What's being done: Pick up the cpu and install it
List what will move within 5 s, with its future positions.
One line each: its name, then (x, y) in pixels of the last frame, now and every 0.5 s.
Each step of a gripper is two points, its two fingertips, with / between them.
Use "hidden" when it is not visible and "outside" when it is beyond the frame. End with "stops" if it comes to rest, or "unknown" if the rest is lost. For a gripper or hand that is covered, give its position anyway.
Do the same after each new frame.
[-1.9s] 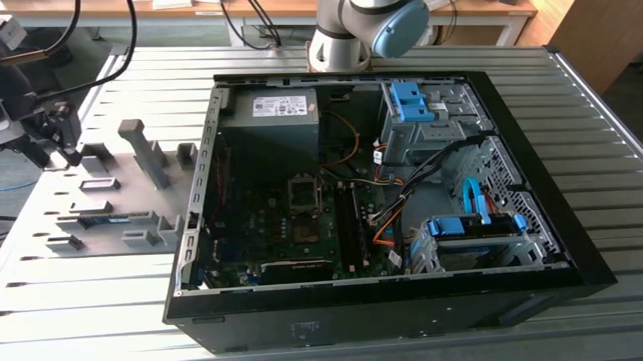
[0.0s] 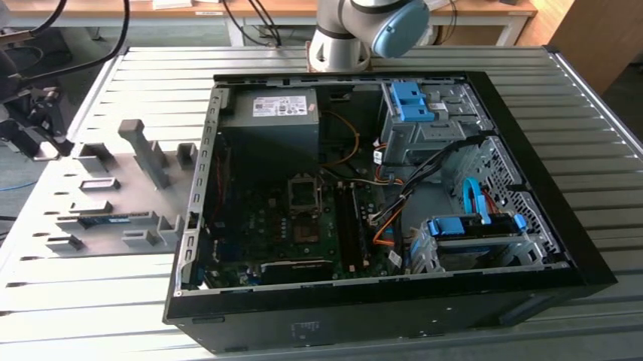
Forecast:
square silver CPU: (47, 151) (45, 149) (43, 147) (41, 145) (39, 143) (37, 141) (35, 139) (33, 137) (30, 134) (28, 132) (24, 128)
gripper: (69, 156)/(42, 158) (68, 154)/(40, 156) (66, 152)/(38, 154) (64, 150)/(36, 152) (63, 148)/(34, 150) (61, 146)/(33, 148) (59, 144)/(31, 146) (57, 142)/(28, 144) (55, 139)/(25, 141) (52, 137)/(23, 139) (50, 134)/(20, 136)

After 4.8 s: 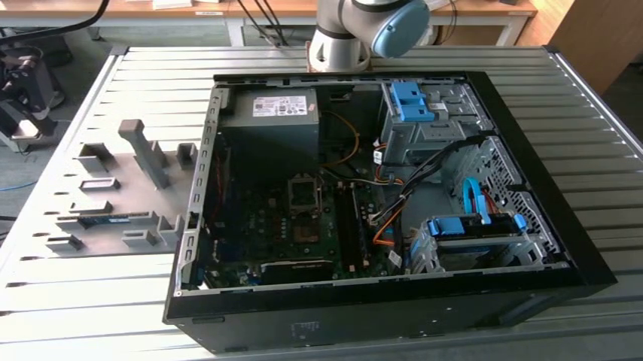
square silver CPU: (26, 130) (22, 125) (17, 119) (13, 114) (8, 109) (5, 106) (6, 106) (11, 106) (17, 106) (27, 106) (37, 106)
gripper: (51, 135)/(21, 137) (48, 132)/(18, 134) (44, 127)/(13, 129) (38, 121)/(7, 123) (32, 115)/(1, 117) (32, 114)/(0, 116) (32, 113)/outside (37, 113)/(5, 115) (43, 113)/(11, 115) (52, 113)/(20, 115) (61, 112)/(30, 114)

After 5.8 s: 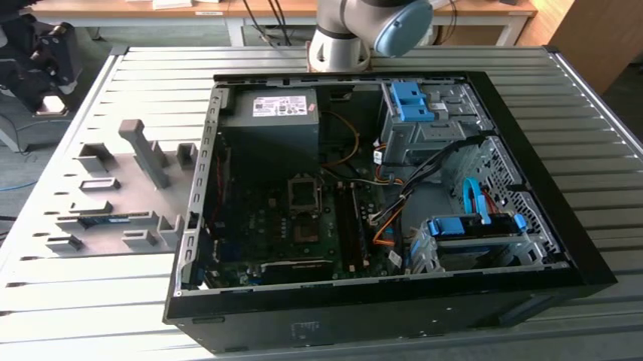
square silver CPU: (52, 105) (62, 105) (72, 105) (81, 105) (90, 105) (98, 105) (106, 104) (115, 104) (124, 104) (132, 104) (141, 104)
gripper: (77, 112)/(46, 114) (87, 111)/(56, 113) (97, 111)/(65, 113) (105, 111)/(74, 112) (113, 110)/(82, 112) (121, 110)/(90, 112) (129, 110)/(98, 111) (137, 109)/(106, 111) (145, 109)/(114, 111) (154, 109)/(123, 110) (164, 108)/(133, 110)

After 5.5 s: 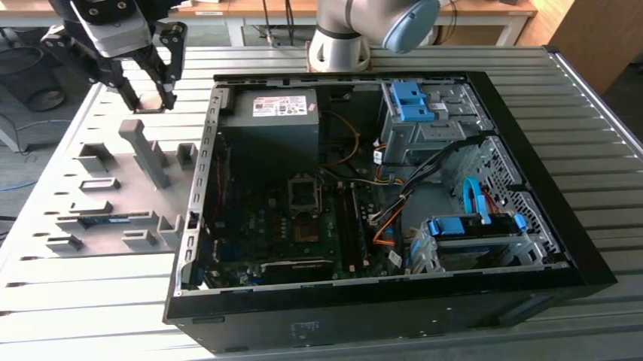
square silver CPU: (150, 103) (157, 103) (165, 103) (172, 102) (180, 102) (188, 102) (196, 102) (205, 101) (212, 101) (220, 101) (226, 101)
gripper: (171, 108)/(141, 110) (180, 108)/(149, 109) (187, 107)/(156, 109) (193, 107)/(163, 109) (201, 107)/(171, 108) (209, 107)/(179, 108) (217, 106)/(187, 108) (225, 106)/(195, 108) (232, 106)/(202, 107) (238, 105)/(209, 107) (245, 105)/(215, 107)

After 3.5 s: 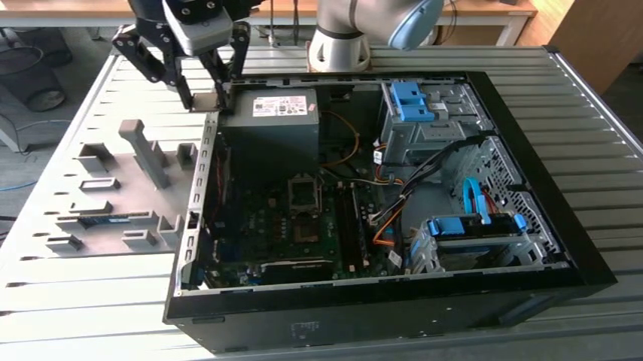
square silver CPU: (205, 101) (212, 101) (220, 101) (226, 101) (232, 101) (239, 100) (247, 100) (255, 100) (262, 100) (268, 100) (278, 100)
gripper: (225, 106)/(195, 108) (232, 106)/(202, 107) (238, 105)/(209, 107) (245, 105)/(215, 107) (251, 105)/(221, 107) (258, 105)/(228, 106) (266, 104)/(236, 106) (272, 104)/(243, 106) (279, 104)/(250, 105) (287, 104)/(257, 105) (296, 103)/(267, 105)

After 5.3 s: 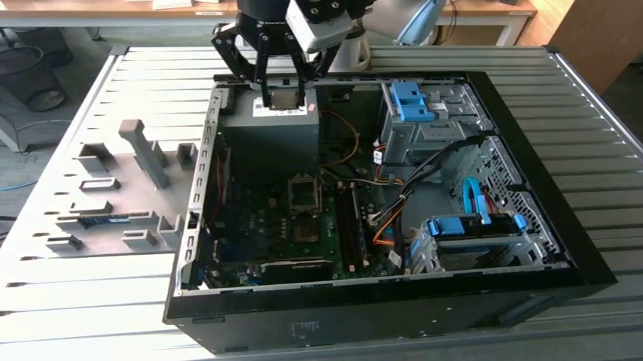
square silver CPU: (284, 99) (291, 99) (299, 99) (307, 99) (317, 99) (325, 99) (332, 98) (334, 100) (334, 102) (334, 105) (335, 108)
gripper: (301, 103)/(272, 105) (308, 102)/(279, 104) (314, 102)/(286, 103) (324, 101)/(295, 103) (333, 101)/(304, 103) (343, 101)/(314, 102) (348, 101)/(319, 102) (348, 101)/(320, 102) (348, 104)/(320, 105) (349, 108)/(320, 109) (350, 111)/(321, 112)

